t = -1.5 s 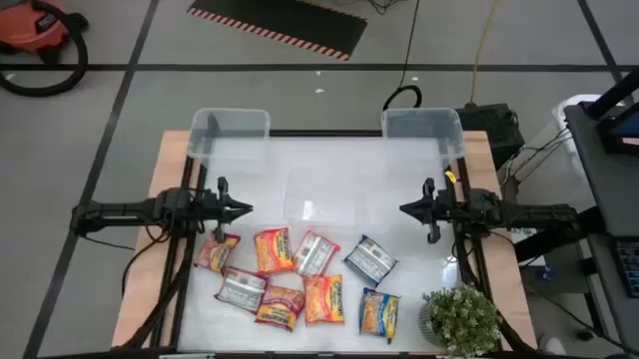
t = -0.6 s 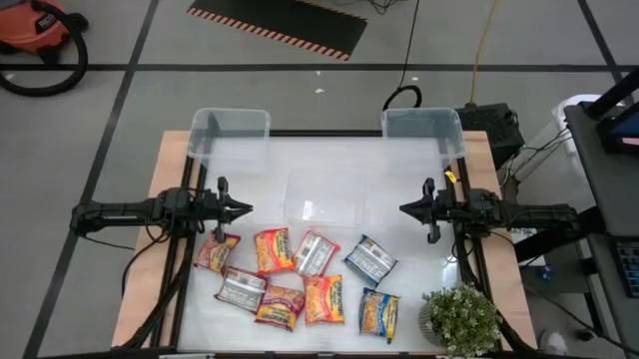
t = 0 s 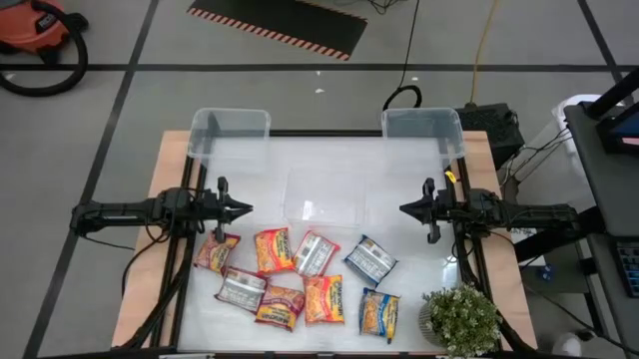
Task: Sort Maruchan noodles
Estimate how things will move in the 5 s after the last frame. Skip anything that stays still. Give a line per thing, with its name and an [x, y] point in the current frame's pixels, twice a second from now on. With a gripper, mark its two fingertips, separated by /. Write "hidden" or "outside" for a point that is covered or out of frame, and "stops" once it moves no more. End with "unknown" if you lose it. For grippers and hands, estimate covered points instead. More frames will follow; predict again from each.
robot's left gripper: [253, 209]/[253, 211] [253, 209]/[253, 211] [253, 209]/[253, 211] [253, 209]/[253, 211] [253, 209]/[253, 211] [253, 209]/[253, 211] [253, 208]/[253, 211] [253, 208]/[253, 211] [246, 202]/[245, 204] [227, 186]/[227, 189] [218, 177]/[218, 179]

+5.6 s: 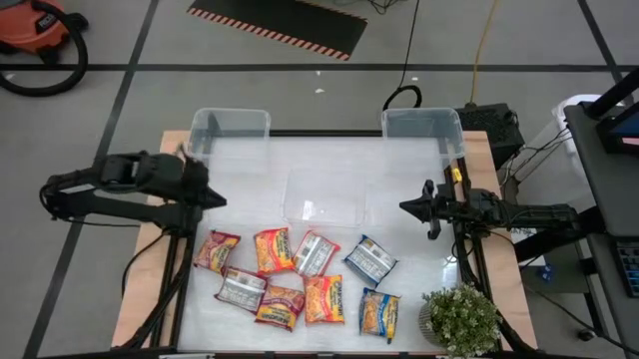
maroon noodle packet: [217, 252] [217, 252] [217, 252] [217, 252] [217, 252] [217, 252] [216, 253] [219, 250] [238, 236] [258, 227] [268, 225]
robot's left gripper: [228, 204]/[228, 206] [232, 215]/[233, 217] [233, 217]/[233, 219] [227, 225]/[228, 227] [237, 232]/[239, 242] [239, 232]/[242, 247] [237, 239]/[239, 249] [239, 241]/[239, 242] [253, 220]/[253, 220] [264, 211]/[264, 211] [274, 214]/[274, 214]
robot's right gripper: [399, 206]/[399, 206] [400, 196]/[400, 196] [362, 217]/[362, 217] [354, 221]/[354, 221] [354, 220]/[354, 220] [354, 221]/[354, 221] [354, 221]/[354, 221] [351, 221]/[351, 221] [329, 227]/[329, 227] [312, 219]/[312, 219] [302, 227]/[302, 227]

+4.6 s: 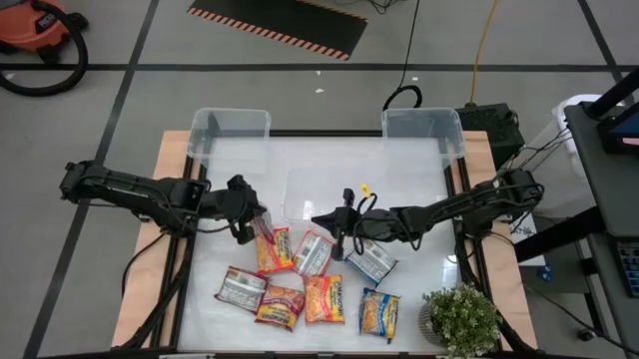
maroon noodle packet: [262, 225] [269, 225] [277, 225] [288, 224] [300, 222] [312, 221] [315, 222] [315, 223] [314, 224] [315, 221] [331, 195]
robot's left gripper: [266, 210]/[266, 210] [277, 214]/[277, 215] [281, 211]/[281, 211] [291, 208]/[291, 208] [305, 211]/[305, 211] [303, 217]/[303, 217] [303, 220]/[303, 220] [302, 221]/[302, 221] [302, 221]/[302, 221] [297, 214]/[298, 226] [270, 203]/[271, 216]
robot's right gripper: [311, 220]/[311, 220] [297, 232]/[297, 231] [292, 253]/[296, 233] [286, 246]/[297, 223] [302, 227]/[317, 209] [311, 229]/[321, 214] [313, 230]/[321, 219] [313, 231]/[320, 220] [311, 234]/[317, 223] [311, 234]/[317, 224] [331, 213]/[337, 203]

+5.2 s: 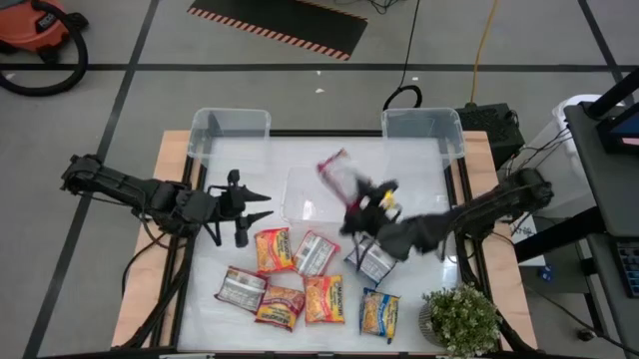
maroon noodle packet: [340, 179] [386, 120] [401, 100] [400, 109] [399, 117] [401, 126] [409, 150] [415, 151] stops
robot's left gripper: [272, 197]/[274, 210] [271, 189]/[273, 201] [269, 192]/[271, 204] [270, 182]/[273, 194] [269, 179]/[273, 191] [266, 182]/[270, 193] [267, 188]/[270, 200] [268, 193]/[270, 205] stops
robot's right gripper: [344, 182]/[353, 172] [393, 114]/[407, 107] [386, 111]/[398, 104] [396, 120]/[407, 115] [395, 123]/[408, 118] [396, 123]/[411, 118] [400, 122]/[416, 117] [376, 154]/[389, 146] [357, 213]/[365, 197] [354, 231]/[361, 215] [367, 259]/[372, 242]

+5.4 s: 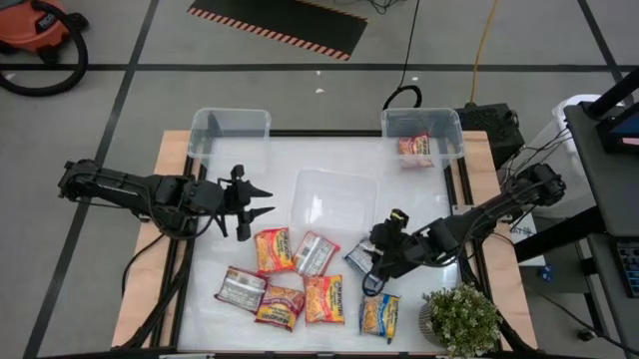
robot's left gripper: [273, 195]/[275, 207] [273, 197]/[275, 209] [275, 191]/[277, 202] [286, 207]/[286, 218] [282, 214]/[281, 225] [278, 222]/[276, 233] [282, 215]/[280, 226] [273, 213]/[272, 224] [264, 209]/[263, 220] stops
robot's right gripper: [364, 248]/[370, 232] [366, 244]/[373, 228] [374, 232]/[378, 222] [374, 220]/[377, 214] [363, 216]/[365, 210] [361, 216]/[364, 210] [362, 213]/[365, 207] [363, 219]/[366, 213] [379, 243]/[383, 238] [386, 270]/[389, 262] [397, 270]/[402, 256]

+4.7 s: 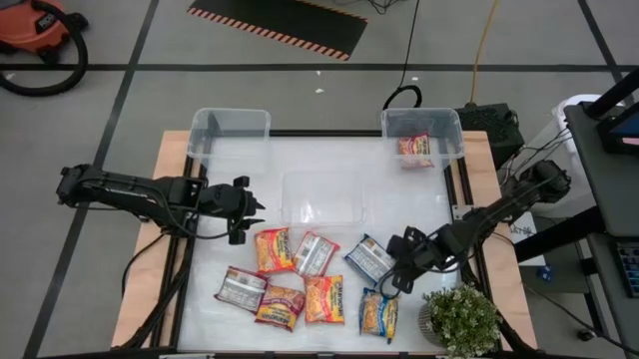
blue noodle packet: [370, 260] [370, 260] [368, 259] [364, 257] [356, 249] [344, 237] [341, 228] [337, 219] [334, 223] [329, 201] [321, 194]
robot's left gripper: [265, 209]/[264, 220] [265, 209]/[264, 220] [265, 209]/[264, 220] [265, 209]/[264, 220] [265, 209]/[264, 220] [268, 208]/[267, 219] [278, 204]/[278, 216] [296, 217]/[294, 230] [303, 210]/[302, 230] [298, 197]/[301, 218] [277, 187]/[281, 208]
robot's right gripper: [391, 270]/[395, 260] [395, 269]/[400, 255] [394, 265]/[395, 264] [387, 258]/[387, 258] [370, 243]/[370, 243] [358, 228]/[358, 228] [356, 218]/[356, 218] [354, 218]/[354, 218] [350, 221]/[350, 221] [340, 198]/[340, 198] [332, 180]/[332, 180]

